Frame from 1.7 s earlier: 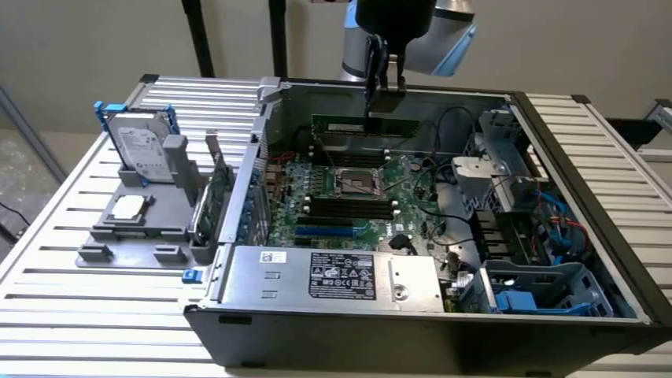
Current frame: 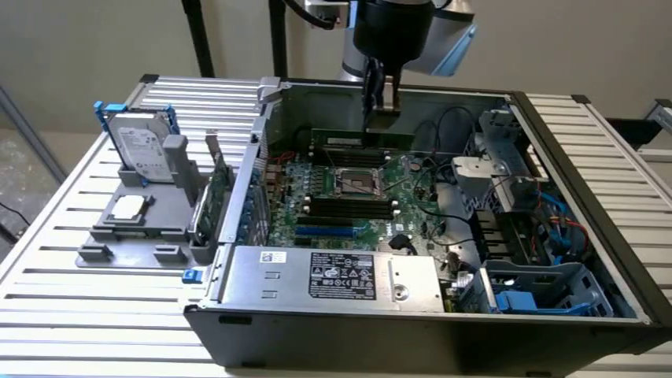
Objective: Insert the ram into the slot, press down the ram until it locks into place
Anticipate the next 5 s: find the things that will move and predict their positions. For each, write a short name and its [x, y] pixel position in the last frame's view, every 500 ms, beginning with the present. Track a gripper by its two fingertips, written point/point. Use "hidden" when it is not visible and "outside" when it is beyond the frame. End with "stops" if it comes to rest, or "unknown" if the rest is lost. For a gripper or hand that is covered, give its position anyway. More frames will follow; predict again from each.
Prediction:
green RAM stick: [362, 140] [362, 145] [361, 150] [361, 155] [361, 159] [360, 164] [360, 169] [359, 174] [358, 179] [357, 183] [356, 188]
gripper: [368, 141]/[368, 142] [367, 146]/[367, 148] [366, 151]/[366, 153] [366, 156]/[366, 158] [366, 161]/[366, 163] [366, 166]/[366, 168] [366, 171]/[366, 173] [365, 176]/[366, 177] [365, 180]/[365, 182] [364, 184]/[364, 186] [363, 189]/[363, 190]

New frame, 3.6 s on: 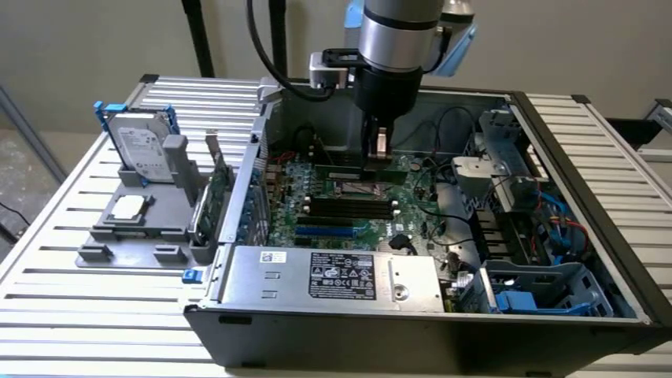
green RAM stick: [359, 175] [358, 180] [357, 184] [355, 189] [354, 193] [353, 196] [353, 198] stops
gripper: [365, 176]/[365, 178] [364, 181]/[365, 183] [364, 185]/[364, 187] [363, 190]/[363, 191] [359, 194]/[360, 195] [357, 198]/[357, 199] [358, 201]/[358, 203] stops

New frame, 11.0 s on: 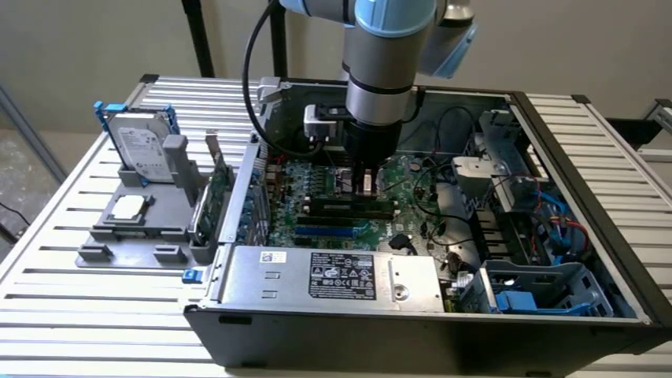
gripper: [356, 208]/[356, 210] [356, 205]/[356, 210] [357, 197]/[357, 202] [358, 196]/[358, 197] [358, 196]/[358, 196] [358, 196]/[358, 196] [358, 196]/[358, 196] [357, 198]/[357, 198] [355, 201]/[355, 201] [354, 203]/[354, 203] [353, 206]/[353, 207]

